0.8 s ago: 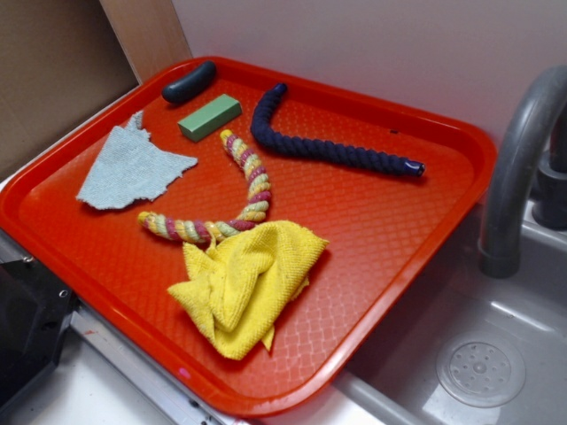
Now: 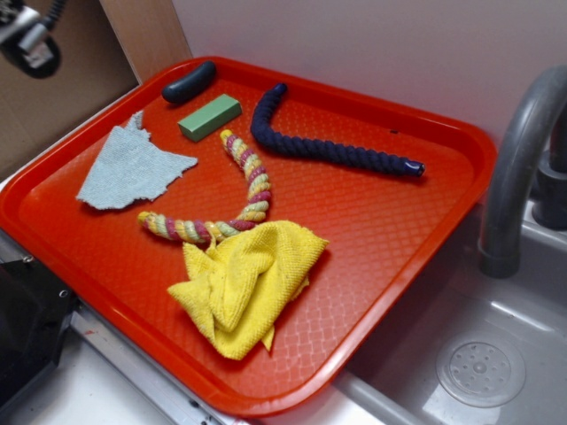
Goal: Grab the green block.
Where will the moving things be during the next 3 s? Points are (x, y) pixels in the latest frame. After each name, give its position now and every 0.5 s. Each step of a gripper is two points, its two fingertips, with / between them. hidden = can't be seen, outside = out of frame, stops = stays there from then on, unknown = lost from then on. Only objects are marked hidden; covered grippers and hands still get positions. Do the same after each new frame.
green block: (210, 117) (210, 117) (210, 117) (210, 117) (186, 95) (156, 68) (127, 42)
robot's right gripper: (7, 31)/(45, 50) (89, 38)/(125, 60) (140, 68)/(177, 85) (182, 100)/(213, 114) (198, 105)/(223, 120) (198, 103)/(220, 116) (119, 42)/(151, 55)

